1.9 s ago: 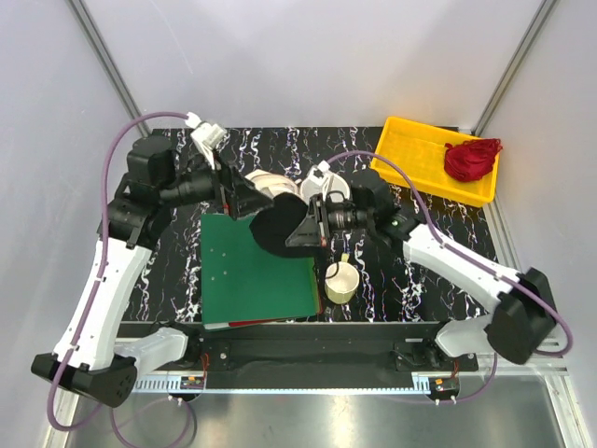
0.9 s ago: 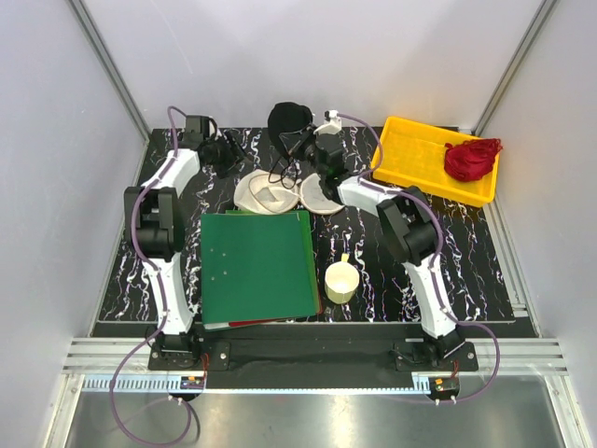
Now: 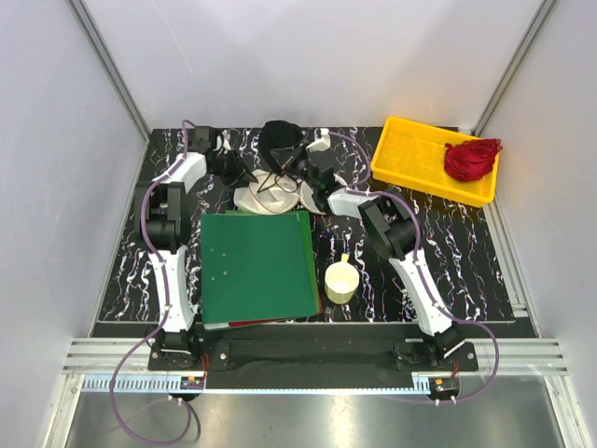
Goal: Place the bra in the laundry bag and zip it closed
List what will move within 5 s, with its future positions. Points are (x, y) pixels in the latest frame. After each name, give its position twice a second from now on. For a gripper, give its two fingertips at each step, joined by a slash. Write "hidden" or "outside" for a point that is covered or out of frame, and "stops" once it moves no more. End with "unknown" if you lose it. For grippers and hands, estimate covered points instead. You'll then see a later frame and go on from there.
black bra: (279, 146) (278, 166) (277, 183) (279, 183) (279, 184) (279, 182) (280, 178) (295, 179) (300, 180) stops
white mesh laundry bag: (289, 193) (289, 194) (289, 194) (288, 191) (290, 189) (293, 188) (295, 186) (310, 188) (315, 188) stops
robot's left gripper: (252, 184)/(257, 181) (255, 179)/(255, 179) (259, 176)/(259, 176) (263, 166)/(263, 166) (279, 164)/(281, 163) (244, 160)/(253, 155) (243, 180)/(251, 176) (227, 145)/(239, 140) (259, 151)/(270, 148) (314, 168)/(317, 168) (316, 181)/(319, 181)
robot's right gripper: (274, 152)/(274, 153) (277, 183)/(277, 183) (273, 194)/(273, 194) (272, 199)/(273, 199) (270, 197)/(270, 197) (270, 194)/(271, 194) (269, 191)/(272, 193) (274, 185)/(294, 193) (299, 181)/(324, 187) (358, 188)/(382, 200) (366, 203)/(380, 212)

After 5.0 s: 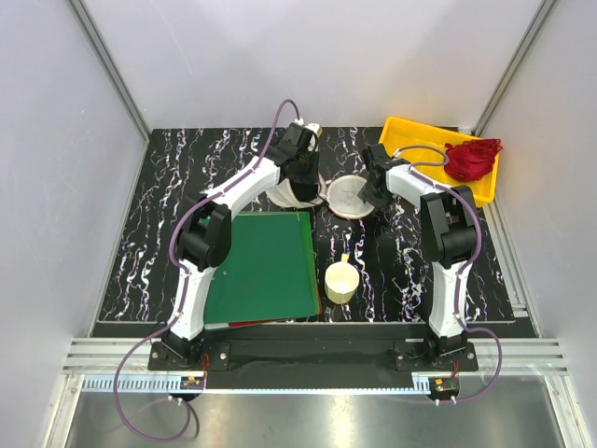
black bra: (304, 182) (302, 180) (302, 175) (302, 170) (297, 173) (293, 178) (294, 178) (293, 153) (294, 169) (297, 173) hidden
white mesh laundry bag: (318, 189) (315, 188) (313, 177) (310, 170) (307, 174) (305, 177) (305, 176) (310, 156) (310, 172) stops
robot's left gripper: (315, 180)/(318, 181) (308, 180)/(311, 180) (306, 180)/(309, 179) (305, 178)/(308, 178) (289, 170)/(303, 167) (273, 152)/(290, 150) (280, 174)/(280, 174) (272, 140)/(272, 140) (265, 164)/(271, 162) (294, 163)/(320, 173) (320, 165)/(344, 183)
robot's right gripper: (366, 202)/(378, 210) (371, 206)/(371, 206) (357, 165)/(357, 165) (346, 144)/(346, 144) (350, 166)/(350, 166) (348, 161)/(348, 161) (348, 160)/(348, 160) (362, 141)/(362, 141) (354, 157)/(354, 157) (350, 147)/(350, 147) (347, 150)/(347, 150)

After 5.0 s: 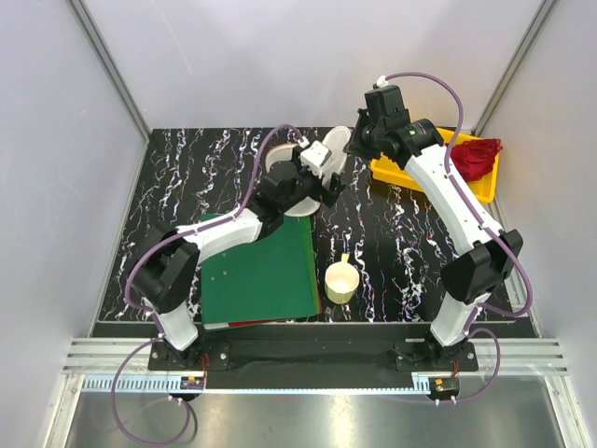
robot's left gripper: (320, 165)/(344, 183) (317, 147)/(317, 147) (312, 154)/(312, 154) (306, 153)/(306, 153) (288, 157)/(298, 151) (303, 175)/(312, 177) (309, 187)/(322, 189) (315, 186)/(324, 186) (316, 183)/(316, 183) (308, 174)/(309, 174) (306, 177)/(306, 177)
robot's right gripper: (347, 150)/(347, 150) (339, 152)/(365, 159) (329, 163)/(352, 178) (327, 172)/(335, 189) (327, 174)/(327, 174) (328, 174)/(328, 175) (329, 176)/(329, 177) (329, 176)/(330, 177) (330, 176)/(330, 176) (327, 160)/(327, 160) (345, 163)/(355, 177)

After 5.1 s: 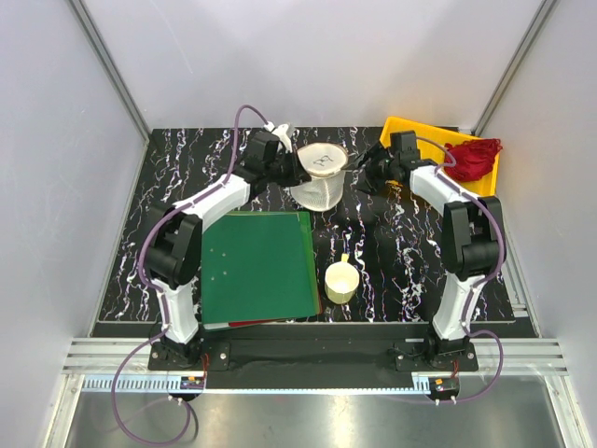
white mesh laundry bag: (319, 176) (321, 179) (319, 172) (319, 171) (326, 175) (325, 175) (329, 182) (340, 186) (345, 187) (345, 183) (315, 166)
robot's left gripper: (310, 178)/(310, 178) (320, 182)/(320, 182) (291, 172)/(292, 171) (318, 180)/(318, 180) (332, 191)/(333, 191) (292, 175)/(293, 175) (322, 185)/(323, 184) (329, 190)/(329, 190) (335, 194)/(336, 194) (337, 196)/(338, 195) (293, 175)/(294, 175)
robot's right gripper: (343, 169)/(354, 186) (324, 173)/(326, 178) (329, 163)/(329, 163) (336, 160)/(351, 178) (333, 172)/(337, 178) (340, 164)/(340, 164) (331, 157)/(346, 172) (346, 172)/(363, 190) (353, 183)/(365, 204) (343, 189)/(343, 189) (327, 169)/(327, 169)

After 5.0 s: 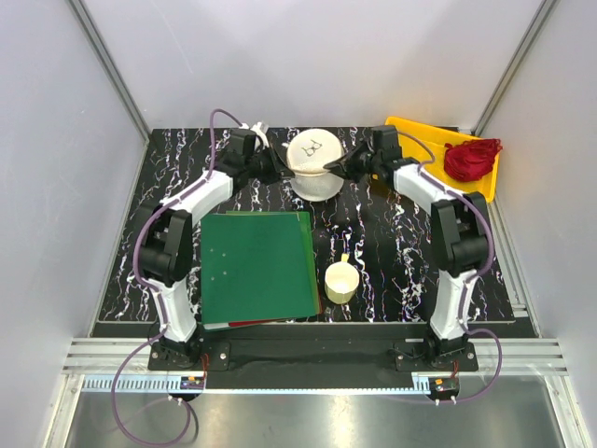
white mesh laundry bag: (314, 165) (313, 178) (314, 180) (313, 179) (308, 172) (303, 170) (310, 180) (310, 181) (308, 177) (310, 176) (315, 177)
robot's left gripper: (293, 175)/(294, 175) (327, 189)/(327, 189) (328, 189)/(329, 189) (329, 187)/(329, 187) (283, 177)/(283, 177) (286, 177)/(286, 177) (307, 184)/(308, 183) (314, 189)/(314, 188) (303, 186)/(304, 186) (274, 180)/(287, 176) (286, 177)/(307, 179)
robot's right gripper: (327, 169)/(327, 169) (329, 168)/(344, 186) (333, 171)/(340, 181) (333, 177)/(333, 177) (330, 166)/(330, 166) (326, 154)/(331, 161) (331, 169)/(350, 189) (318, 173)/(330, 189) (319, 175)/(319, 175) (329, 164)/(340, 175) (337, 173)/(363, 185)

